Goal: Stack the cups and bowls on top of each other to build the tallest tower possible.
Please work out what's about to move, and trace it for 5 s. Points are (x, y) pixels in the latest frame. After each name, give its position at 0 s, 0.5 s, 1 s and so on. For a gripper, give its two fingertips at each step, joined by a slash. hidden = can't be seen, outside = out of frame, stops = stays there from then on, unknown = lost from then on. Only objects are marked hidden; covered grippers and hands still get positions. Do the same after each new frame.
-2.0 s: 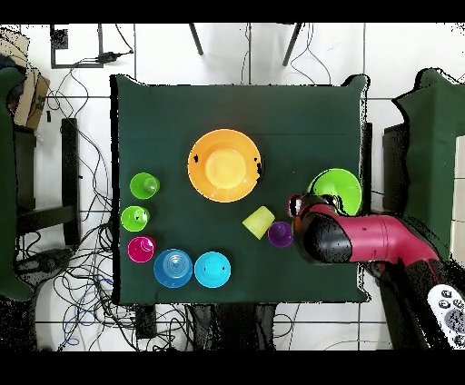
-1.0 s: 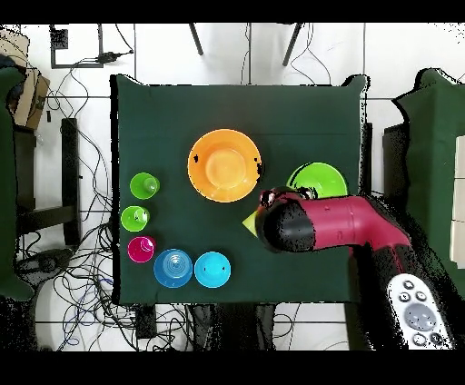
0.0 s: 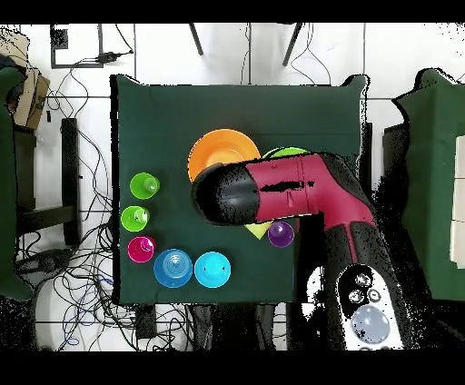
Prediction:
green bowl: (287, 182) (309, 185) (316, 194) (308, 200) (296, 198) (288, 201) (280, 205) (274, 207) (270, 207) (265, 205) (263, 201)
gripper: (262, 180)/(262, 180) (282, 179)/(282, 179) (285, 187)/(285, 187) (276, 196)/(276, 196) (263, 194)/(263, 194) (259, 199)/(259, 199) (251, 202)/(251, 202) (246, 202)/(246, 202) (244, 203)/(244, 203) (234, 202)/(234, 202) (235, 195)/(235, 195)

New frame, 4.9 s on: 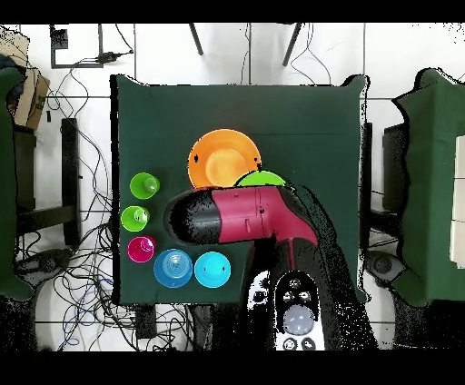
green bowl: (262, 202) (267, 197) (272, 190) (257, 179) (240, 167) hidden hidden hidden hidden hidden hidden
gripper: (234, 197)/(234, 197) (239, 191)/(239, 191) (245, 182)/(245, 182) (230, 173)/(230, 173) (213, 161)/(213, 161) (212, 149)/(212, 149) (213, 133)/(213, 133) (211, 123)/(211, 123) (205, 122)/(205, 122) (193, 123)/(206, 123) (191, 115)/(207, 115)

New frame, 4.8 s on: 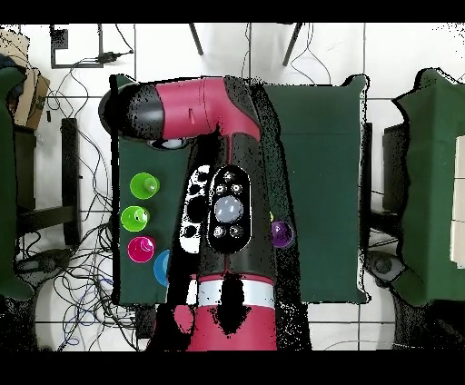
gripper: (191, 115)/(207, 115) (194, 113)/(210, 113) (194, 112)/(212, 112) (201, 100)/(219, 101) (218, 96)/(235, 98) (221, 103)/(238, 104) (218, 107)/(234, 108) (218, 111)/(232, 112) (225, 112)/(225, 112) (212, 112)/(228, 113) (211, 111)/(226, 112)

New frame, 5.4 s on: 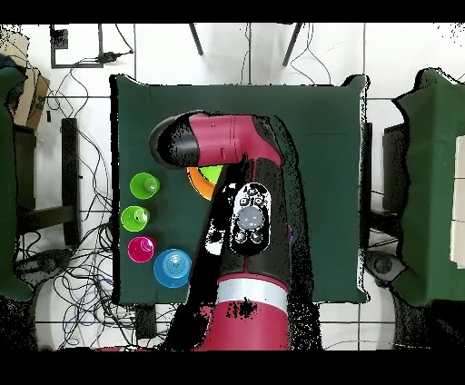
gripper: (213, 117)/(229, 117) (219, 124)/(234, 125) (219, 124)/(234, 125) (217, 122)/(232, 122) (215, 123)/(230, 123) (215, 136)/(230, 137) (216, 134)/(231, 134) (217, 134)/(231, 135) (222, 138)/(225, 139) (222, 139)/(222, 139) (215, 139)/(229, 140)

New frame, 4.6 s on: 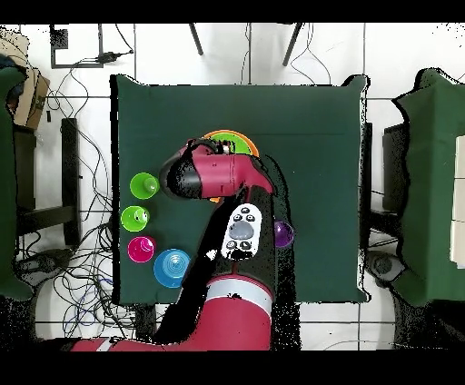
gripper: (219, 139)/(224, 139) (217, 139)/(231, 140) (226, 145)/(240, 147) (226, 147)/(240, 148) (227, 146)/(241, 148) (225, 142)/(239, 143) (227, 150)/(243, 153) (239, 180)/(255, 185) (233, 215)/(248, 219) (215, 232)/(230, 235) (201, 235)/(216, 238)

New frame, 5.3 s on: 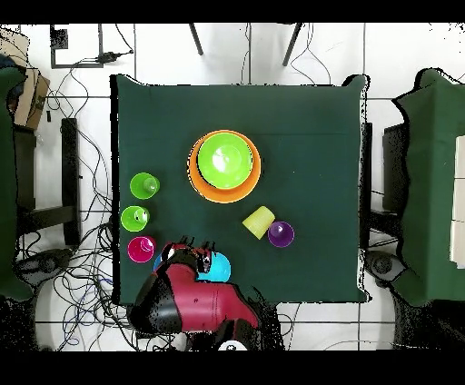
gripper: (192, 236)/(207, 240) (184, 242)/(198, 245) (175, 242)/(189, 246) (173, 239)/(187, 244) (172, 238)/(186, 242) (163, 238)/(177, 242) (148, 239)/(163, 243) (144, 241)/(158, 244) (155, 239)/(169, 243) (161, 241)/(175, 245) (159, 242)/(172, 246)

